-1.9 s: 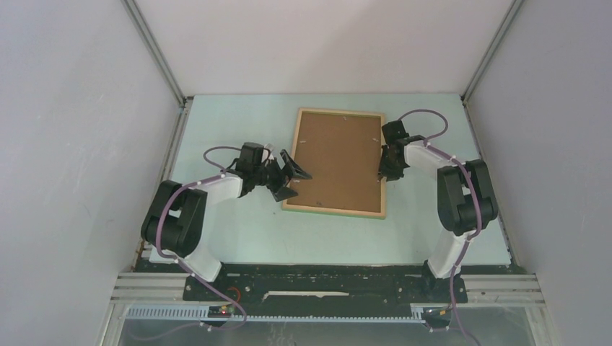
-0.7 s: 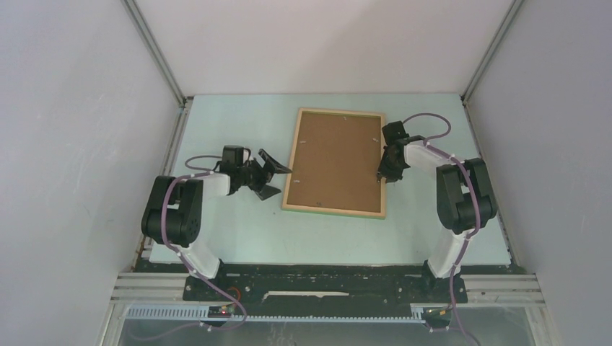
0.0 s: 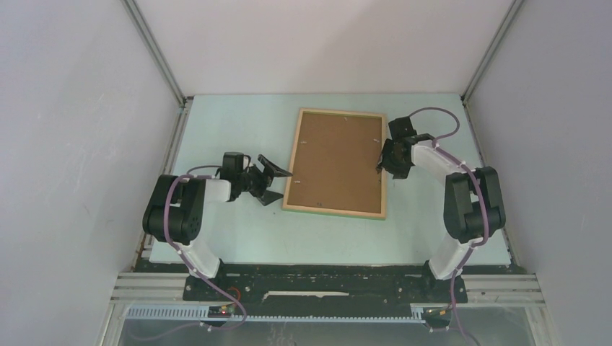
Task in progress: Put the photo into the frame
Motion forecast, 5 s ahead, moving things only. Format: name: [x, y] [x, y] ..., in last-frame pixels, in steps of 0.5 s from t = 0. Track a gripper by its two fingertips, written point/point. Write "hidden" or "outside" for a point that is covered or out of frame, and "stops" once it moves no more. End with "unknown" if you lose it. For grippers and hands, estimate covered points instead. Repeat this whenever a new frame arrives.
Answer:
robot's right gripper: [381, 172]/[394, 177] [376, 147]/[392, 153] [378, 145]/[389, 148] [378, 139]/[388, 141] stops

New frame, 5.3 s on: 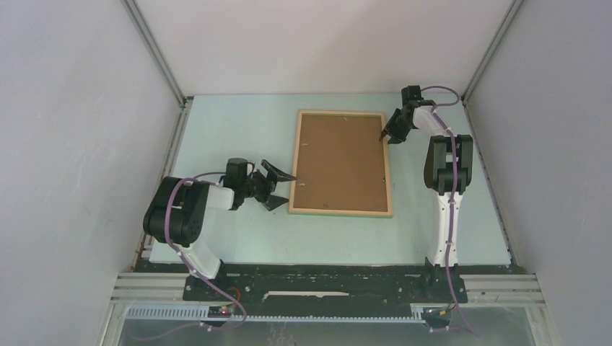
wooden picture frame with brown backing: [341, 162] [341, 162] [343, 173] [344, 183] [344, 185] [344, 185] [344, 185] [344, 185] [326, 188] [311, 189] [308, 187]
robot's left gripper: [289, 199]/[296, 179] [289, 199]/[296, 179] [297, 204]/[304, 184] [324, 235]/[335, 218] [293, 212]/[307, 198] [283, 170]/[300, 158] [291, 167]/[305, 154] [288, 157]/[302, 147] stops
robot's right gripper: [382, 139]/[387, 143] [382, 139]/[386, 142] [383, 138]/[387, 142] [361, 140]/[371, 145] [357, 145]/[372, 148] [369, 163]/[389, 167] [384, 215]/[398, 225] [388, 220]/[397, 231] [387, 223]/[387, 223] [374, 192]/[374, 192] [365, 170]/[374, 171]

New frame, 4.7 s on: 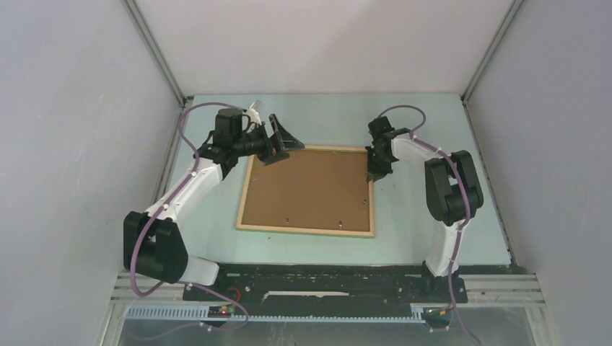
wooden picture frame with brown backing: [309, 188] [308, 185] [308, 185] [308, 185] [308, 185] [308, 185] [308, 185] [308, 185] [303, 180] stops
robot's right gripper: [372, 179]/[372, 179] [366, 185]/[379, 186] [363, 195]/[370, 196] [361, 194]/[372, 195] [366, 193]/[378, 194] [366, 195]/[376, 196] [373, 196]/[373, 196] [363, 190]/[376, 191] [361, 174]/[365, 174] [351, 156]/[364, 158] [359, 210]/[368, 219]

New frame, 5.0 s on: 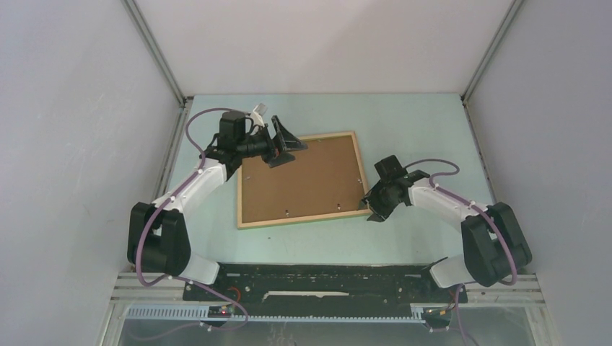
wooden picture frame with brown backing: [301, 179] [301, 179] [298, 182] [312, 182] [315, 182] [315, 182] [313, 181] [314, 184] [324, 196] [329, 199] [331, 200]
robot's right gripper: [359, 210]/[368, 218] [358, 210]/[364, 218] [369, 197]/[369, 197] [380, 161]/[380, 161] [377, 155]/[387, 157] [366, 168]/[380, 170] [364, 166]/[373, 167] [366, 161]/[368, 161] [364, 159]/[366, 159] [366, 161]/[375, 160] [358, 162]/[369, 160]

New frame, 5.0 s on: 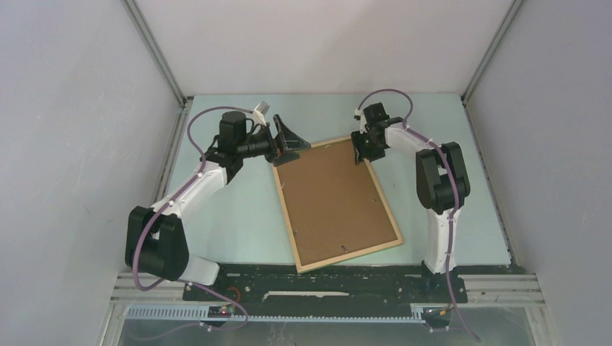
robot's right gripper: [357, 162]/[369, 160] [358, 156]/[366, 154] [364, 153]/[364, 153] [359, 153]/[370, 154] [374, 198]/[388, 197] [376, 206]/[389, 205] [373, 202]/[384, 201] [379, 200]/[382, 200] [371, 197]/[381, 197] stops

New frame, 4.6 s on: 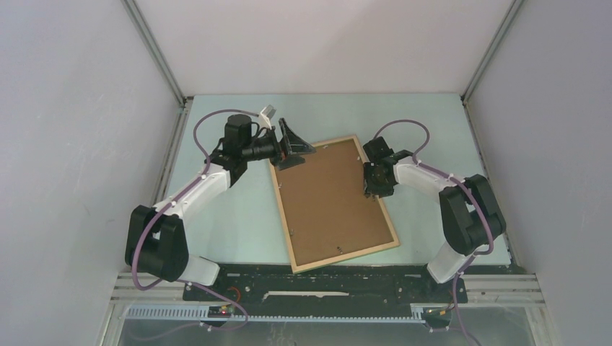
robot's left gripper: [305, 161]/[315, 150] [305, 161]/[315, 150] [305, 161]/[315, 150] [305, 161]/[315, 150] [304, 162]/[315, 151] [286, 167]/[304, 160] [268, 196]/[290, 190] [274, 210]/[296, 203] [282, 205]/[303, 197] stops
robot's right gripper: [369, 195]/[379, 195] [372, 195]/[381, 195] [374, 196]/[383, 197] [380, 196]/[380, 196] [377, 195]/[380, 196] [369, 181]/[382, 183] [365, 178]/[387, 183] [370, 190]/[392, 197] [367, 194]/[384, 199] [376, 198]/[387, 200] [380, 198]/[386, 199]

